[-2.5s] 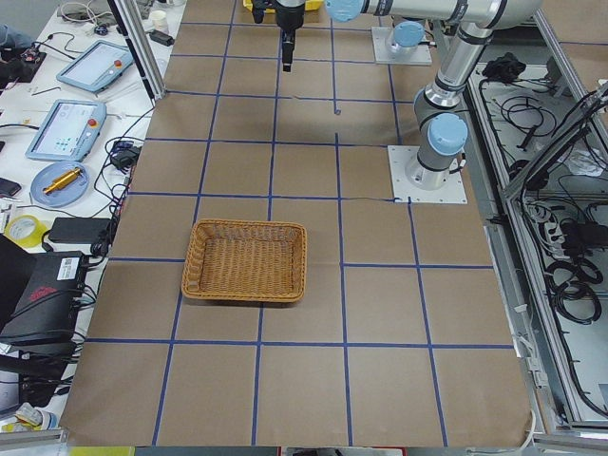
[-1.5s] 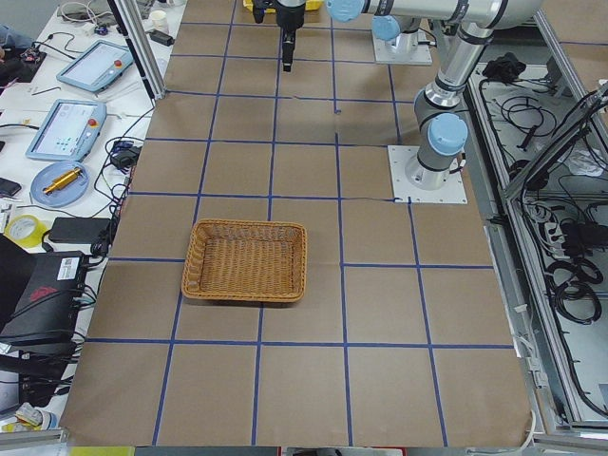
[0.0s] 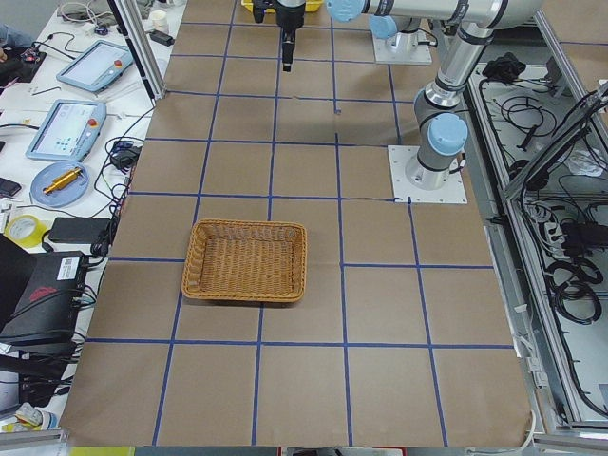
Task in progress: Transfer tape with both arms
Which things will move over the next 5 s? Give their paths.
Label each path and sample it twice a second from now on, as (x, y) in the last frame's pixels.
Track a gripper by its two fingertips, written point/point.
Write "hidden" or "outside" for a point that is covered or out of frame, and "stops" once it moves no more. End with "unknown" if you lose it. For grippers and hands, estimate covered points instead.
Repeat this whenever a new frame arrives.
yellow tape roll: hidden hidden hidden hidden hidden hidden hidden hidden hidden (253, 76) (256, 90)
robot's right gripper: outside outside outside outside (304, 1)/outside outside outside (275, 8)/(276, 5) (255, 58)/(256, 55) (249, 86)/(251, 83) (251, 100)/(254, 97)

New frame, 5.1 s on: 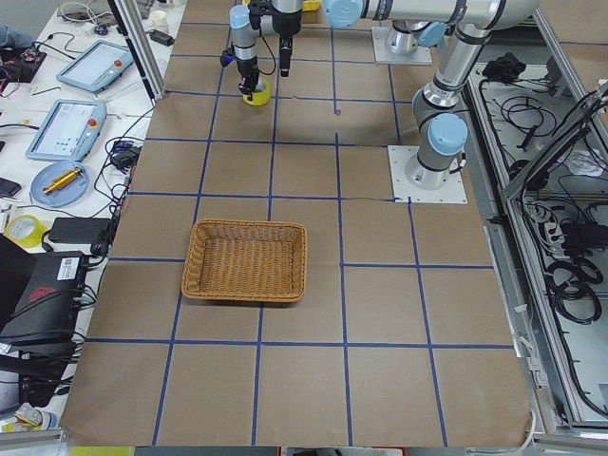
yellow tape roll: (257, 92) (257, 93) (257, 93) (257, 93) (257, 93) (252, 91) (246, 88) (242, 108) (238, 164) (238, 199) (240, 227)
robot's left gripper: (285, 77)/(286, 57) (281, 81)/(281, 61) (268, 89)/(269, 69) (257, 92)/(256, 74) (252, 102)/(253, 86) (256, 104)/(256, 97) (252, 97)/(253, 93) (235, 108)/(235, 104) (229, 173)/(231, 168) (237, 247)/(240, 241) (234, 268)/(237, 263)
robot's right gripper: (252, 101)/(254, 98) (248, 97)/(255, 88) (248, 52)/(255, 41) (275, 9)/outside (287, 4)/outside outside outside stops

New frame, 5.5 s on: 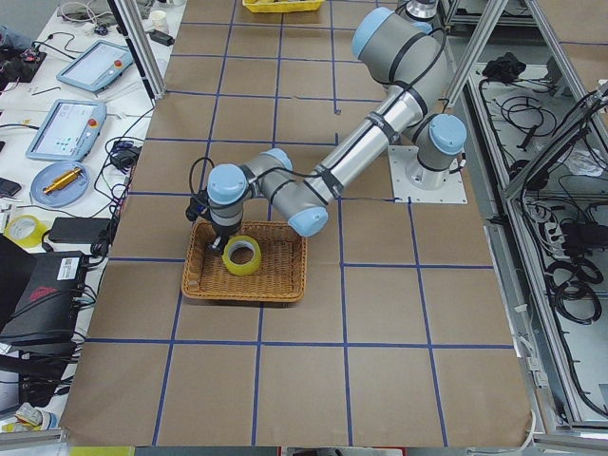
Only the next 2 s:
robot's left gripper: (222, 253)/(232, 235) (229, 150)/(237, 131) (270, 74)/(272, 58) (287, 67)/(288, 52) (290, 71)/(290, 55)

